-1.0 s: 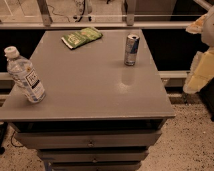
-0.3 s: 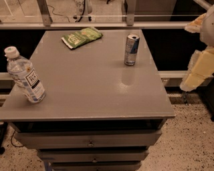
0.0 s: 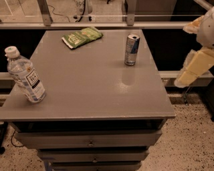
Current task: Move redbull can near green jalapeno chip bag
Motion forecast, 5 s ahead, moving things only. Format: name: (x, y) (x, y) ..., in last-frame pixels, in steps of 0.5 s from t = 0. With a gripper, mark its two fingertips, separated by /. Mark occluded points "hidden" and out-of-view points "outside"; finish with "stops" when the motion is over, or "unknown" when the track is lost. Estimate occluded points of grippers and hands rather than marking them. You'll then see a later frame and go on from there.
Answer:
redbull can: (132, 49) (132, 49) (132, 49) (132, 49) (132, 49) (130, 49) (126, 49) (125, 43) (124, 43) (119, 39) (107, 31)
robot gripper with yellow fingers: (178, 84)/(184, 29) (165, 74)/(177, 28) (148, 66)/(167, 31) (137, 63)/(153, 33) (125, 61)/(140, 35) (118, 57)/(130, 37) (118, 49)/(124, 38) (116, 44)/(123, 32) (116, 44)/(122, 33) (110, 39)/(117, 29) (99, 32)/(105, 22)

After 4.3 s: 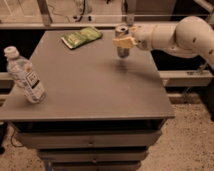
redbull can: (122, 41) (111, 34) (100, 26) (91, 23) (87, 27) (88, 31) (88, 32) (89, 33) (89, 33) stops
robot gripper with yellow fingers: (114, 42)/(120, 31) (102, 34)/(109, 24) (91, 27)/(97, 17) (82, 24)/(88, 14) (79, 28)/(85, 18) (79, 32)/(85, 22) (80, 33)/(86, 23) (80, 34)/(86, 23) (80, 35)/(87, 24) (80, 40)/(93, 23) (86, 42)/(102, 23)

